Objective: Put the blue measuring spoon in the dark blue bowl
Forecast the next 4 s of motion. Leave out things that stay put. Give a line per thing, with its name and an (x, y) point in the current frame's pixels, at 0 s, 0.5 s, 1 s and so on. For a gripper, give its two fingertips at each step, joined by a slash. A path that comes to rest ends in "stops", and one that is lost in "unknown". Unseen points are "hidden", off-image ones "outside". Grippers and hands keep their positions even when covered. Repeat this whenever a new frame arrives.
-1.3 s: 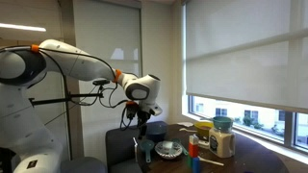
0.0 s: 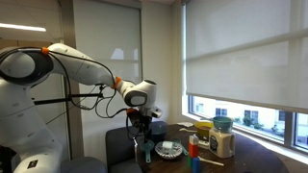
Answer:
blue measuring spoon: (147, 148) (147, 148) (149, 147) (145, 141) (149, 125) (155, 121) (156, 125) (154, 130) (153, 134)
gripper: (146, 142)/(141, 133) (146, 145)/(141, 138) (146, 146)/(144, 144) (144, 138)/(144, 138) (145, 121)/(145, 121) (152, 118)/(151, 118) (155, 125)/(154, 125) (153, 130)/(152, 130) (152, 130)/(149, 130)

